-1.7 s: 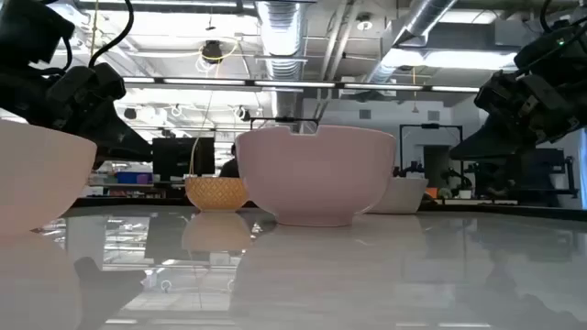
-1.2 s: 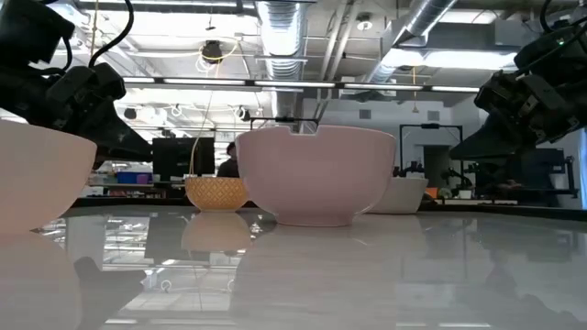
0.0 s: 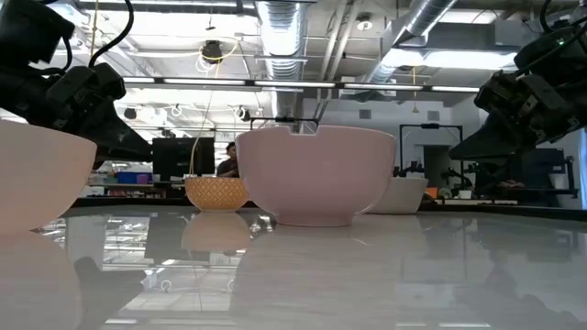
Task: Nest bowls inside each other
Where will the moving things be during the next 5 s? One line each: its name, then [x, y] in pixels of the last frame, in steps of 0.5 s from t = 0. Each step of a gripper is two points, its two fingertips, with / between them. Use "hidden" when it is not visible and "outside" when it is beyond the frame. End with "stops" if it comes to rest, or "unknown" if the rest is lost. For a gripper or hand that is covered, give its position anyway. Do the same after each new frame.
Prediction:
light peach bowl: [22, 175] [22, 175] [22, 175] [22, 175] [22, 175] [22, 175] [22, 175] [22, 175] [24, 175] [33, 173] [82, 69]
robot's left gripper: [149, 157]/[148, 150] [149, 157]/[148, 150] [149, 157]/[148, 150] [157, 126]/[161, 109] [136, 122]/[137, 103] [73, 125]/[75, 111] [44, 135]/[46, 123] [55, 140]/[56, 130] [74, 141]/[77, 133] [77, 140]/[82, 133] [78, 140]/[83, 133]
robot's right gripper: [448, 160]/[447, 162] [448, 160]/[447, 162] [447, 159]/[447, 161] [404, 50]/[404, 52] outside outside/[153, 2] [66, 58]/[84, 80] [38, 89]/[66, 115] [53, 126]/[84, 140] [68, 171]/[100, 179] [111, 124]/[112, 126]

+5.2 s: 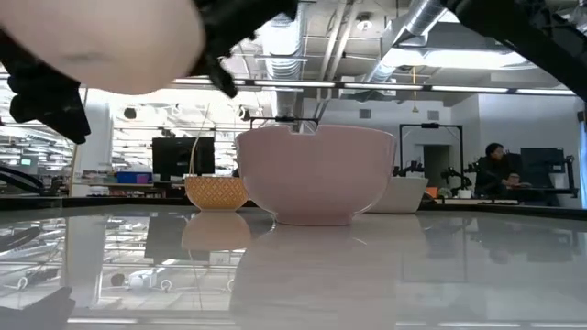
light peach bowl: [101, 27] [198, 36] [294, 45] [313, 78] [309, 82] [308, 92] [315, 149] [317, 165] [317, 165] [317, 165] [316, 159]
robot's left gripper: [84, 139]/[88, 133] [89, 146]/[96, 141] [149, 95]/[150, 82] [163, 85]/[165, 74] [162, 84]/[164, 72] [161, 83]/[163, 70] [161, 83]/[163, 70] [161, 82]/[163, 69] [159, 80]/[161, 65] [159, 87]/[161, 72] [160, 86]/[162, 71]
robot's right gripper: [151, 76]/[152, 77] [262, 79]/[263, 80] [299, 89]/[299, 90] [327, 124]/[328, 125] [328, 124]/[329, 125] [330, 126]/[331, 127] [343, 146]/[346, 148] [334, 130]/[348, 141] [315, 72]/[322, 89] [318, 130]/[319, 131] [326, 122]/[327, 124]

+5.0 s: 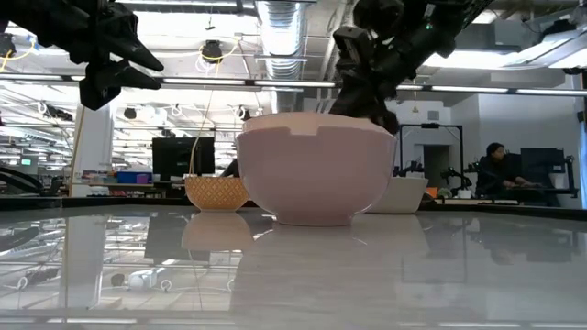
off-white bowl: [390, 195] [390, 195] [390, 195] [388, 195] hidden hidden hidden [312, 137] [318, 145] [319, 146] [316, 132]
robot's left gripper: [160, 86]/[162, 71] [160, 85]/[162, 70] [160, 87]/[162, 73] [161, 88]/[165, 75] [161, 88]/[164, 75] [157, 95]/[159, 84] [155, 94]/[156, 82] [154, 94]/[155, 81] [155, 95]/[157, 82] stops
robot's right gripper: [326, 122]/[327, 124] [381, 153]/[385, 154] [402, 165]/[418, 168] [409, 188]/[422, 191] [373, 138]/[374, 139] [353, 88]/[354, 89] [353, 130]/[355, 131] [344, 123]/[363, 134] [335, 79]/[351, 96] [334, 132]/[343, 139] [310, 100]/[317, 108]

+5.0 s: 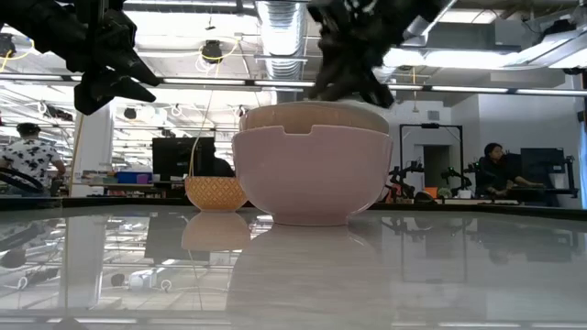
orange patterned bowl: [218, 193] [218, 193] [218, 193] [217, 193] [226, 169] [272, 61] [293, 89] hidden hidden hidden hidden
robot's left gripper: [155, 98]/[158, 86] [155, 99]/[159, 87] [149, 107]/[153, 96] [148, 108]/[153, 97] [148, 108]/[152, 97] [148, 111]/[152, 101] [155, 119]/[161, 112] [163, 126]/[168, 119] stops
robot's right gripper: [310, 100]/[317, 108] [255, 140]/[262, 144] [236, 165]/[249, 171] [238, 182]/[251, 187] [247, 181]/[248, 182] [290, 72]/[291, 74] [320, 104]/[322, 105] [334, 146]/[336, 146] [326, 145]/[343, 152] [344, 87]/[359, 100] [344, 104]/[345, 105]

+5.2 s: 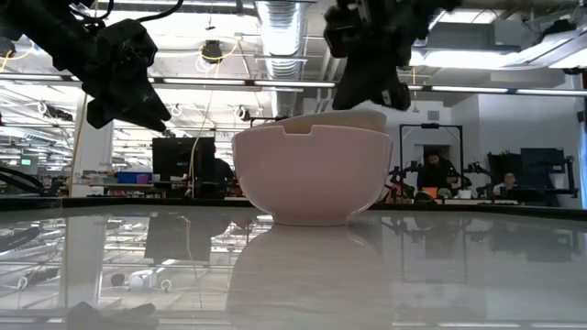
off-white bowl: [316, 142] [312, 152] [313, 154] [313, 147] stops
translucent blue bowl: hidden hidden hidden hidden hidden hidden hidden hidden [539, 154] [374, 18] [300, 88]
robot's left gripper: [164, 127]/[168, 118] [164, 127]/[168, 118] [165, 126]/[169, 119] [165, 126]/[169, 119] [165, 126]/[170, 119] [166, 126]/[169, 119] [164, 137]/[167, 131] [173, 130]/[175, 122] [151, 99]/[153, 91] [142, 128]/[145, 118] [142, 126]/[144, 115]
robot's right gripper: [337, 113]/[337, 114] [349, 145]/[349, 146] [305, 104]/[305, 105] [325, 138]/[325, 138] [330, 114]/[330, 115] [491, 140]/[496, 142] outside outside outside [389, 47]/[389, 48] [328, 122]/[329, 123]

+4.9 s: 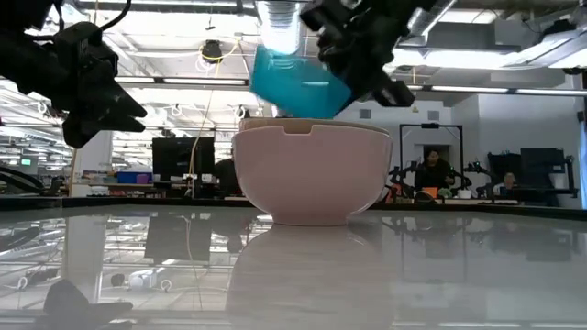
translucent blue bowl: [300, 84] [302, 111] [309, 135] [310, 140] stops
robot's left gripper: [143, 126]/[144, 115] [143, 125]/[144, 113] [143, 125]/[144, 113] [144, 123]/[145, 111] [150, 106]/[151, 91] [160, 20]/[152, 3] [162, 80]/[158, 67] [160, 106]/[158, 94] [152, 134]/[150, 125] stops
robot's right gripper: [327, 115]/[328, 116] [331, 131]/[335, 134] [335, 131]/[349, 140] [330, 78]/[344, 95] outside/[361, 1] [404, 55]/[403, 59] [444, 96]/[443, 97] [458, 120]/[456, 122] [463, 137]/[461, 139] [466, 145]/[464, 147] [466, 145]/[464, 146]

